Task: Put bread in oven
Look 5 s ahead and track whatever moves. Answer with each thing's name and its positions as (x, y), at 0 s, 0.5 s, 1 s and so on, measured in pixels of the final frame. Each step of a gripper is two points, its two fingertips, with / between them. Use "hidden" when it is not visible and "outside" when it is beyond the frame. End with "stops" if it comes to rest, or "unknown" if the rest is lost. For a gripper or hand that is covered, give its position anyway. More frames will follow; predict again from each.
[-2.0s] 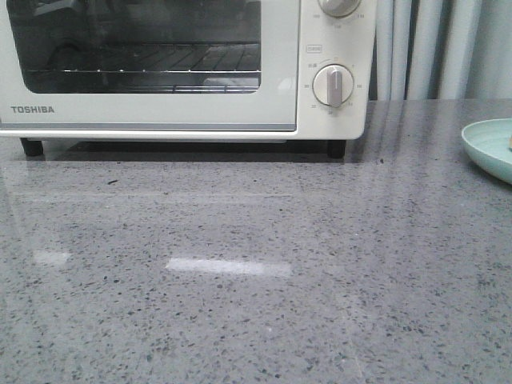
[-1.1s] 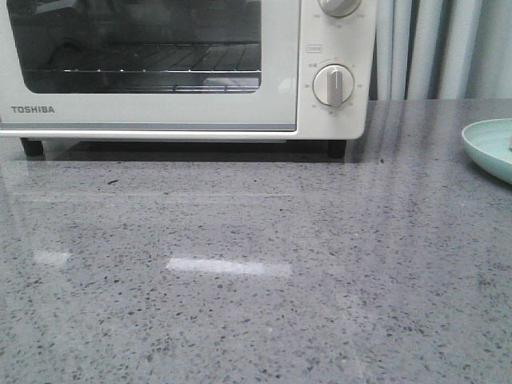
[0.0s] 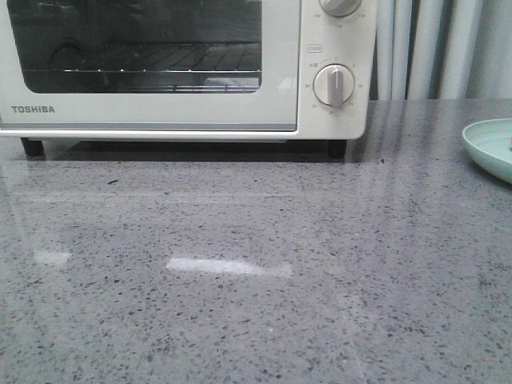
toaster oven door with glass window: (147, 62) (147, 62) (147, 62) (147, 62) (147, 62) (145, 73) (138, 121) (141, 159) (142, 174) stops
golden croissant bread: (510, 142) (510, 142) (510, 142) (510, 142) (510, 142) (510, 142) (510, 142) (510, 142) (510, 142) (509, 122) (487, 45)

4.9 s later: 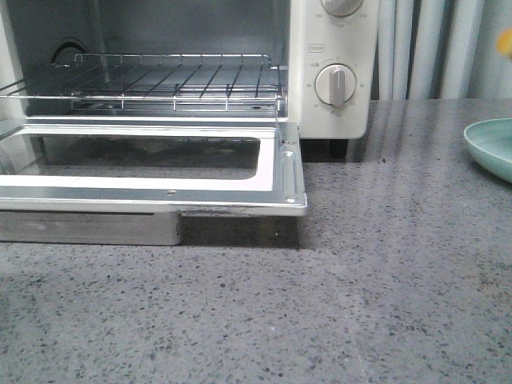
golden croissant bread: (506, 42) (414, 57) (315, 66) (190, 58) (158, 56) (176, 49) (183, 46) (179, 43) (192, 52) (201, 56) (202, 56)
right gripper: outside outside (327, 44)/(345, 34) (203, 49)/(220, 38) (168, 49)/(180, 36) (182, 44)/(189, 33) (173, 63)/(188, 33) (146, 76)/(180, 25) (133, 42)/(148, 19) (35, 23)/(45, 11) outside

